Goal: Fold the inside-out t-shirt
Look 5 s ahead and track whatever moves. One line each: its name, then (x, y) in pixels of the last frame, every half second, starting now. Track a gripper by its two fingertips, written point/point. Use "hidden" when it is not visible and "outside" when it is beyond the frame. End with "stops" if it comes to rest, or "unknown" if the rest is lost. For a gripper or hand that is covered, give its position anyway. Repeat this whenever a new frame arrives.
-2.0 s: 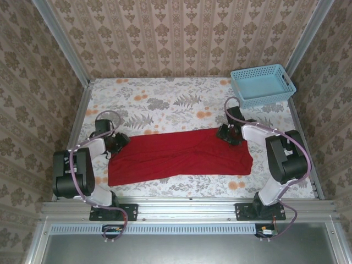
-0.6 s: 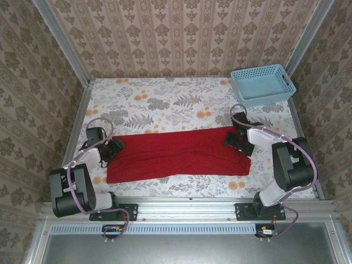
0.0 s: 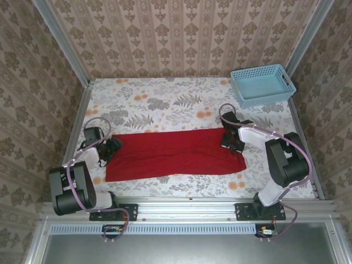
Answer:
red t-shirt: (177, 154) (187, 154) (197, 154) (189, 155) (181, 157) (173, 158) (173, 160) (173, 159) (173, 159) (173, 159) (170, 156)
robot's left gripper: (113, 152)/(119, 145) (121, 153)/(128, 147) (133, 154)/(142, 149) (133, 155)/(141, 151) (138, 157)/(142, 155) (141, 157)/(144, 155) (133, 162)/(138, 159) (134, 155)/(141, 152) (146, 141)/(155, 138) (152, 135)/(153, 135) (146, 123)/(146, 123)
robot's right gripper: (231, 147)/(231, 147) (241, 143)/(242, 144) (254, 134)/(255, 134) (241, 123)/(241, 123) (192, 136)/(193, 136) (165, 142)/(166, 142) (149, 146)/(158, 144) (188, 141)/(198, 140) (173, 155)/(185, 153) (171, 157)/(173, 157) (161, 159)/(162, 159)

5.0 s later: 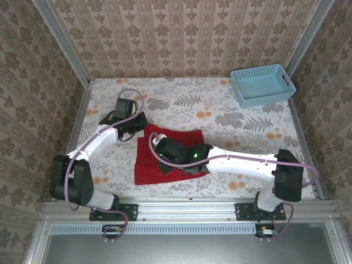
red t-shirt: (170, 156) (169, 157) (170, 157) (170, 157) (171, 155) (172, 152) (175, 152) stops
robot's left gripper: (146, 123)/(146, 123) (136, 133)/(140, 131) (134, 140)/(142, 137) (144, 158)/(146, 157) (154, 132)/(159, 131) (135, 148)/(143, 145) (145, 139)/(148, 138) (151, 129)/(155, 127) (155, 130)/(160, 128) (160, 128)/(164, 127) (156, 120)/(162, 118)
robot's right gripper: (161, 159)/(161, 159) (150, 172)/(154, 168) (169, 143)/(179, 139) (186, 149)/(195, 148) (187, 162)/(198, 162) (192, 144)/(202, 144) (199, 164)/(204, 163) (196, 166)/(204, 166) (192, 164)/(199, 163) (192, 174)/(198, 172) (193, 159)/(201, 158)

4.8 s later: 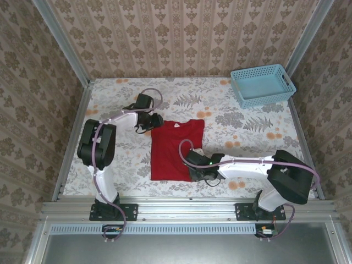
red t-shirt: (177, 151) (177, 151) (177, 148) (176, 148) (176, 148) (176, 148) (176, 147) (176, 148) (176, 125) (175, 104) (180, 127)
robot's left gripper: (156, 126)/(162, 124) (162, 122)/(167, 121) (157, 123)/(162, 121) (148, 118)/(157, 114) (129, 138)/(138, 132) (148, 130)/(156, 126) (157, 126)/(162, 123) (161, 127)/(163, 126) (156, 117)/(156, 117) (152, 86)/(152, 86) (169, 146)/(169, 146)
robot's right gripper: (193, 173)/(199, 172) (191, 133)/(199, 133) (194, 129)/(201, 130) (196, 125)/(206, 126) (201, 129)/(211, 131) (194, 127)/(204, 129) (192, 126)/(199, 127) (189, 125)/(191, 126) (190, 114)/(191, 114) (192, 79)/(193, 79) (204, 145)/(205, 145)

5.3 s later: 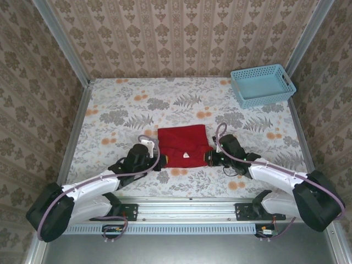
red t-shirt: (184, 146) (185, 144) (184, 140) (184, 138) (184, 138) (183, 138) (184, 138) (185, 138) (185, 138) (185, 136) (184, 135)
robot's left gripper: (166, 157)/(167, 157) (165, 157)/(165, 157) (161, 135)/(161, 135) (162, 128)/(162, 128) (161, 130)/(163, 130) (153, 124)/(161, 122) (160, 143)/(166, 142) (163, 120)/(169, 118) (162, 127)/(167, 125) (151, 118)/(162, 114) (156, 141)/(168, 139)
robot's right gripper: (205, 156)/(206, 156) (208, 154)/(208, 154) (204, 131)/(205, 131) (204, 126)/(204, 126) (202, 127)/(203, 127) (203, 118)/(214, 119) (201, 142)/(209, 143) (199, 120)/(208, 121) (197, 123)/(205, 124) (202, 112)/(212, 114) (200, 142)/(212, 142)

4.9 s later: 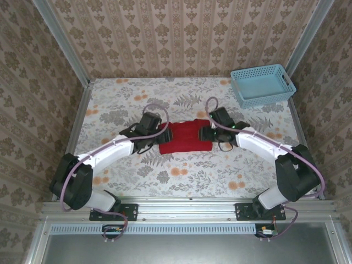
red t-shirt: (185, 136) (182, 130) (179, 123) (177, 116) (177, 116) (155, 114) (139, 109) (128, 103) (118, 97) stops
robot's left gripper: (156, 136)/(168, 134) (156, 144)/(167, 143) (162, 145)/(169, 144) (154, 126)/(162, 125) (167, 118)/(181, 117) (163, 119)/(177, 120) (123, 110)/(137, 110) (114, 102)/(127, 103) (111, 95)/(125, 98) (106, 92)/(124, 94) (92, 120)/(113, 113)
robot's right gripper: (201, 134)/(213, 135) (202, 149)/(213, 149) (197, 145)/(208, 144) (190, 127)/(201, 127) (203, 124)/(218, 125) (217, 139)/(235, 144) (218, 139)/(237, 144) (223, 139)/(241, 145) (224, 140)/(243, 146) (232, 130)/(252, 136) (242, 120)/(263, 127)

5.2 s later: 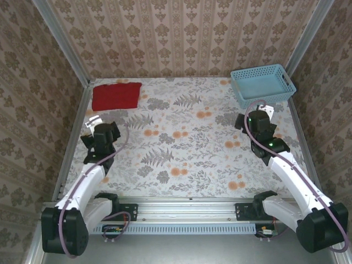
robot's left gripper: (88, 133)/(108, 124) (104, 133)/(123, 131) (104, 129)/(123, 129) (105, 125)/(124, 124) stops
robot's right gripper: (244, 117)/(265, 124) (244, 123)/(265, 127) (241, 124)/(261, 127) (239, 121)/(259, 122) (236, 123)/(255, 123) stops

